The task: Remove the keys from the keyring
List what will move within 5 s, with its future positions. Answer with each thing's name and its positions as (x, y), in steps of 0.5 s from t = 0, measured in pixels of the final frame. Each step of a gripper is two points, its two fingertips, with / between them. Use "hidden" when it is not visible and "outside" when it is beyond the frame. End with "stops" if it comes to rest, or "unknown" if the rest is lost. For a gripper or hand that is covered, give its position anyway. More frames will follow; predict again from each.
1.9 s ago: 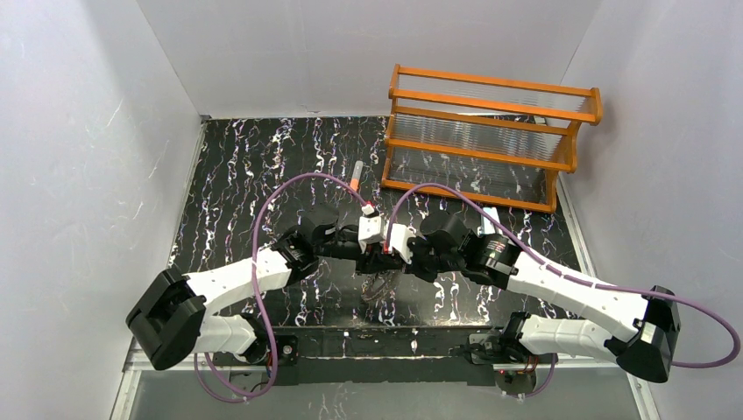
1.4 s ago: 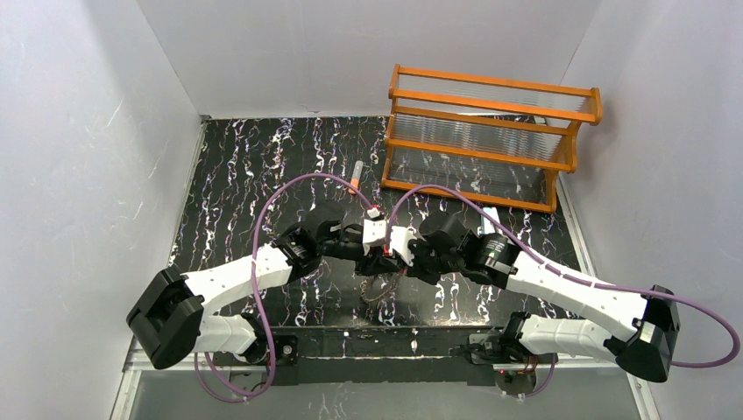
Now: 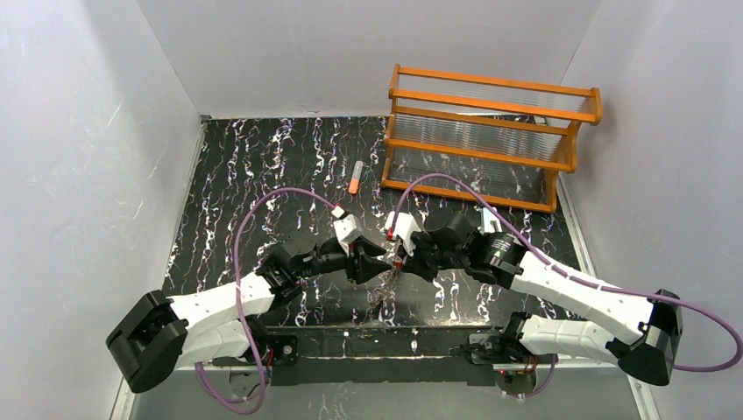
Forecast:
robot's left gripper: (387, 253)/(392, 265) (398, 259)/(399, 275) (403, 268)/(403, 273) (404, 262)/(405, 264) (400, 255)/(400, 257) (392, 258)/(392, 260) (390, 252)/(391, 254) (391, 251)/(392, 253) (392, 253)/(393, 255) (392, 253)/(393, 255) (384, 245)/(387, 255)
robot's right gripper: (402, 267)/(402, 267) (402, 271)/(402, 271) (403, 274)/(403, 274) (402, 270)/(405, 260) (403, 265)/(411, 251) (401, 265)/(407, 248) (399, 260)/(399, 245) (396, 259)/(395, 251) (393, 259)/(393, 257) (394, 259)/(394, 259) (396, 263)/(396, 262)

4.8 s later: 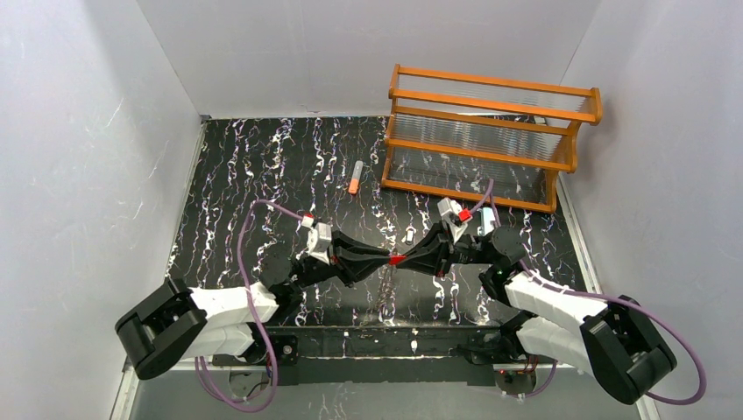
robot's left gripper: (390, 251)/(391, 256) (386, 250)/(390, 263) (390, 263)/(391, 269) (391, 266)/(391, 268) (393, 260)/(393, 262) (390, 253)/(390, 255) (389, 256)/(390, 258) (393, 254)/(393, 256) (388, 248)/(389, 250) (387, 249)/(388, 251) (392, 254)/(393, 257)

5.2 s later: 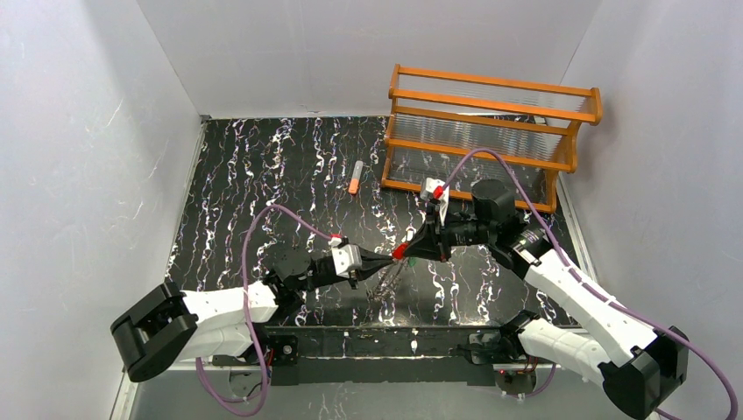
key with red tag: (399, 251) (395, 253) (389, 254) (385, 250) (382, 240) (385, 239) (388, 242) (387, 245) (385, 247) (384, 248) (391, 252)
robot's left gripper: (393, 257)/(394, 260) (391, 252)/(395, 266) (374, 245)/(383, 260) (364, 241)/(377, 256) (371, 246)/(384, 255) (359, 248)/(372, 255) (359, 237)/(372, 245) (366, 237)/(377, 250) (376, 243)/(381, 256) (382, 252)/(383, 260) (380, 259)/(380, 261)
robot's right gripper: (402, 250)/(402, 250) (404, 252)/(404, 252) (394, 255)/(395, 254) (386, 252)/(386, 251) (384, 240)/(384, 240) (387, 239)/(387, 239) (390, 243)/(390, 243) (391, 242)/(392, 242) (388, 247)/(388, 247) (387, 249)/(387, 248) (395, 253)/(395, 252)

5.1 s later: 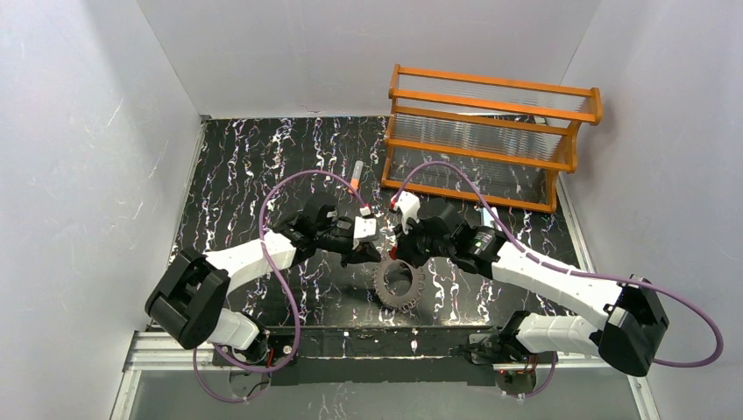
large metal keyring disc: (398, 284) (395, 285) (382, 281) (371, 278) (373, 277) (369, 274) (366, 274) stops
key with red tag: (392, 253) (389, 260) (384, 260) (385, 256) (386, 258) (383, 266) (383, 266) (388, 261) stops
robot's left gripper: (381, 259)/(381, 261) (382, 257)/(382, 259) (378, 251)/(378, 253) (381, 247)/(382, 249) (380, 251)/(381, 253) (380, 252)/(381, 254) (378, 252)/(380, 255) (364, 226)/(376, 241) (368, 235)/(378, 253) (369, 238)/(373, 256) (383, 241)/(384, 260)
robot's right gripper: (396, 254)/(396, 253) (392, 261)/(392, 261) (389, 262)/(389, 262) (387, 258)/(388, 258) (389, 262)/(389, 262) (384, 269)/(384, 269) (385, 269)/(385, 269) (391, 264)/(392, 263) (393, 257)/(393, 257) stops

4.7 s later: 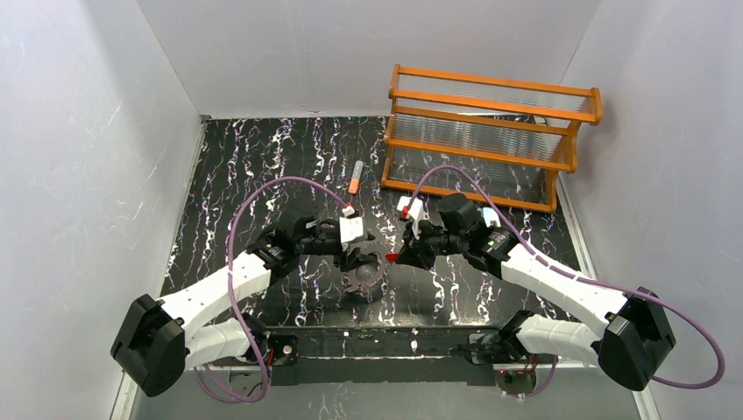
key with red tag: (391, 258) (391, 258) (391, 258) (389, 273) stops
robot's left gripper: (375, 240)/(377, 259) (391, 242)/(391, 261) (395, 258)/(395, 262) (391, 253)/(391, 255) (390, 239)/(393, 249) (383, 259)/(393, 266) (376, 275)/(382, 277) (373, 273)/(379, 275) (375, 253)/(386, 262) (386, 256)/(396, 265) (390, 258)/(397, 260)
robot's right gripper: (395, 259)/(395, 259) (393, 260)/(393, 260) (392, 261)/(392, 261) (398, 262)/(403, 252) (398, 264)/(406, 254) (402, 278)/(412, 271) (395, 280)/(401, 276) (394, 281)/(394, 281) (392, 272)/(393, 272) (394, 268)/(394, 268) (395, 266)/(395, 266)

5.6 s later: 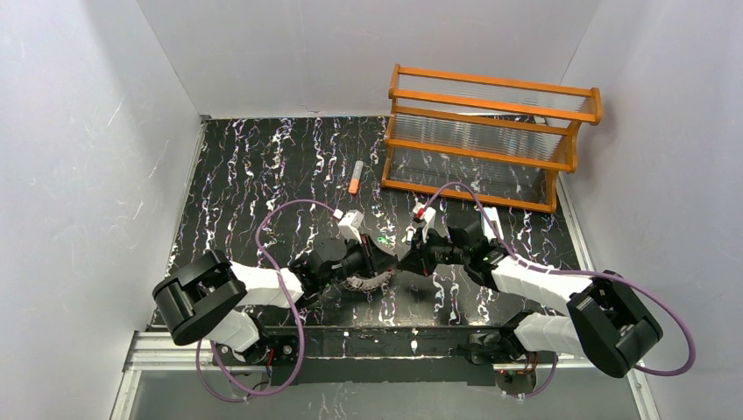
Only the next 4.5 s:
key with red tag: (392, 268) (391, 268) (386, 271) (385, 269) (381, 265) (374, 261) (375, 263) (375, 261) (375, 255) (377, 253)
robot's left gripper: (394, 257)/(397, 257) (390, 253)/(398, 253) (392, 251)/(396, 251) (389, 252)/(394, 251) (387, 244)/(389, 244) (383, 240)/(384, 240) (383, 241)/(385, 240) (384, 239)/(386, 239) (383, 233)/(384, 233) (378, 229)/(380, 228)
robot's right gripper: (396, 264)/(397, 264) (395, 263)/(395, 263) (389, 268)/(389, 268) (389, 263)/(389, 262) (392, 267)/(397, 260) (391, 271)/(397, 259) (384, 267)/(388, 259) (376, 270)/(379, 263) (381, 252)/(383, 250) (386, 251)/(386, 251)

